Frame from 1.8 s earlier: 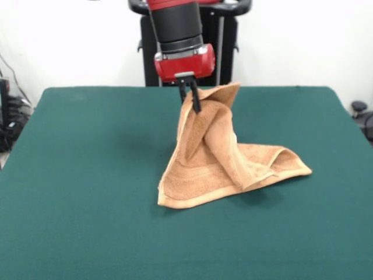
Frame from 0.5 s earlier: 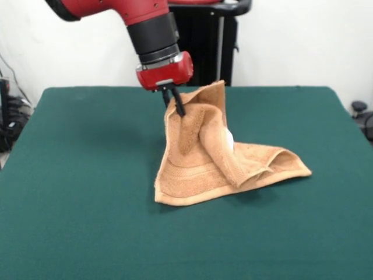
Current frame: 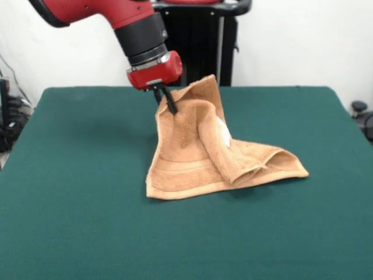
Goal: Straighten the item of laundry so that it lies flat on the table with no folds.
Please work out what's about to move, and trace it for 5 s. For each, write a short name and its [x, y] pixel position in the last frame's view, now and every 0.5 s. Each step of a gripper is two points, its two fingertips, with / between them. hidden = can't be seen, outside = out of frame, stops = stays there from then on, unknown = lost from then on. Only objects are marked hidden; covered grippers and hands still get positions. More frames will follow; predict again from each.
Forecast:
orange towel: [209, 150] [206, 146] [206, 144] [205, 144] [198, 145] [191, 146] [188, 149] [185, 150] [184, 152] [182, 153] [182, 156]
gripper: [171, 110]/[171, 110] [170, 107]/[170, 107] [177, 106]/[177, 106] [171, 108]/[171, 108] [160, 111]/[160, 111] [151, 114]/[151, 114] [147, 117]/[147, 117] [142, 119]/[142, 119] [141, 120]/[141, 120] [140, 124]/[140, 124] [145, 138]/[145, 138]

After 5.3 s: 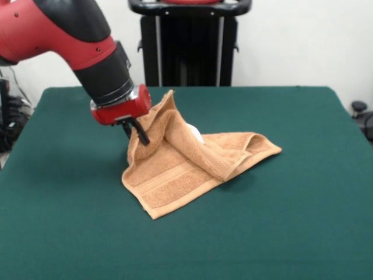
orange towel: [182, 159] [181, 159] [180, 160] [179, 160] [175, 159] [166, 158] [158, 157] stops
gripper: [145, 144]/[145, 144] [143, 147]/[143, 147] [140, 147]/[140, 147] [136, 145]/[136, 145] [127, 144]/[127, 144] [111, 141]/[111, 141] [106, 139]/[104, 140] [113, 138]/[95, 141] [107, 136]/[88, 139] [82, 119]/[62, 121] [65, 93]/[40, 93]

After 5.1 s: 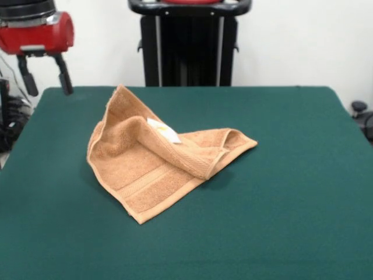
gripper: [68, 91]/[43, 92] [129, 90]/[101, 93] [159, 86]/[132, 88] [149, 87]/[124, 87] [146, 100]/[121, 99] [144, 104]/[120, 102] [138, 100]/[114, 97] [132, 97]/[108, 93] [125, 94]/[101, 89] [127, 96]/[103, 91] [139, 110]/[117, 106]

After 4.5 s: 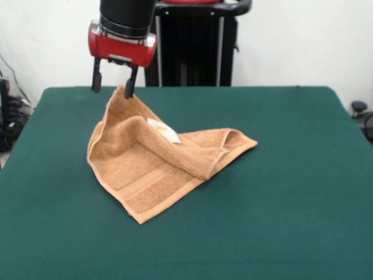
gripper: [126, 95]/[103, 91] [139, 110]/[117, 106] [150, 119]/[129, 116] [145, 116]/[124, 112] [144, 115]/[123, 111] [138, 114]/[118, 109] [141, 115]/[122, 111] [142, 114]/[122, 109] [143, 114]/[123, 110] [148, 119]/[129, 115] [148, 120]/[130, 116]

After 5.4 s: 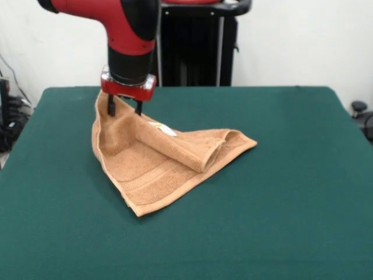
gripper: [135, 118]/[117, 114] [122, 116]/[104, 111] [112, 116]/[95, 111] [113, 118]/[95, 114] [111, 120]/[93, 115] [100, 123]/[82, 118] [91, 125]/[73, 119] [89, 127]/[70, 121] [88, 125]/[70, 119] [96, 120]/[75, 114] [119, 122]/[97, 117]

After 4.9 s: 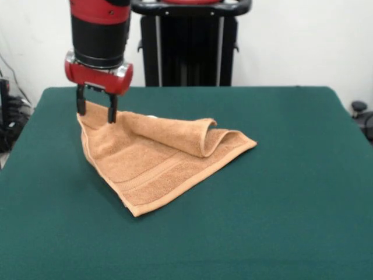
gripper: [106, 120]/[85, 114] [138, 126]/[116, 121] [154, 133]/[132, 128] [145, 156]/[124, 151] [146, 166]/[125, 162] [155, 171]/[133, 166] [160, 184]/[137, 179] [155, 192]/[132, 186] [156, 200]/[132, 194] [154, 211]/[130, 204] [145, 215]/[121, 207]

